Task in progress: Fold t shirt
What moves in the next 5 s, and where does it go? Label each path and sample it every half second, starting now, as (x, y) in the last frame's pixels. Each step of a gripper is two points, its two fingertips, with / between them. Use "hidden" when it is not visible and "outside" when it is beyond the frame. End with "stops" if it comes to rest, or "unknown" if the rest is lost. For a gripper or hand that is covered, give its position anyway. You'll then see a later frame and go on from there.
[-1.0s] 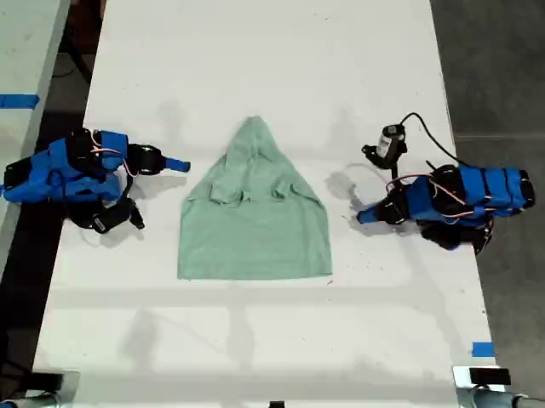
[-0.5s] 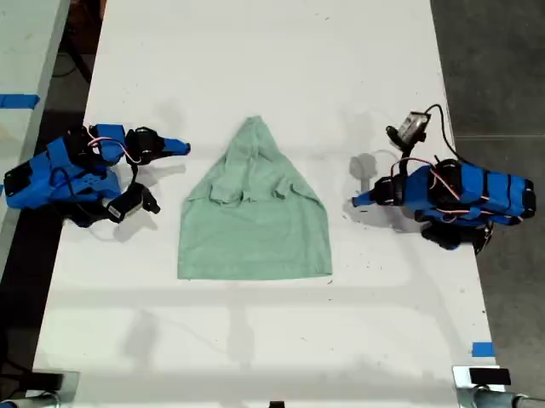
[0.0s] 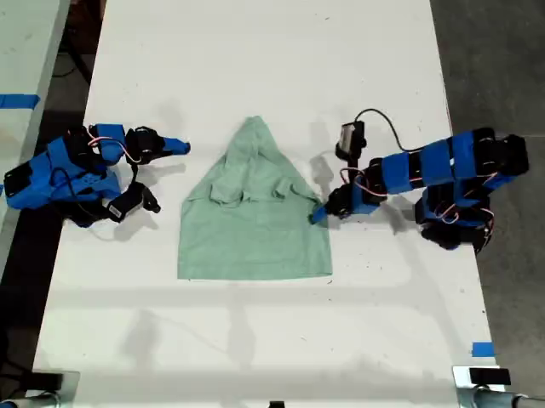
green t-shirt: (255, 216) (266, 221) (274, 225) (267, 226) (266, 224) (271, 223) (276, 222) stops
robot's right gripper: (339, 214)/(319, 215) (329, 224)/(327, 224) (314, 218)/(313, 218) (299, 215)/(295, 216) (292, 223)/(271, 233) (329, 217)/(306, 223) (334, 216)/(327, 217) (308, 226)/(307, 227) (319, 225)/(312, 227) (352, 210)/(351, 210) (363, 204)/(360, 203)

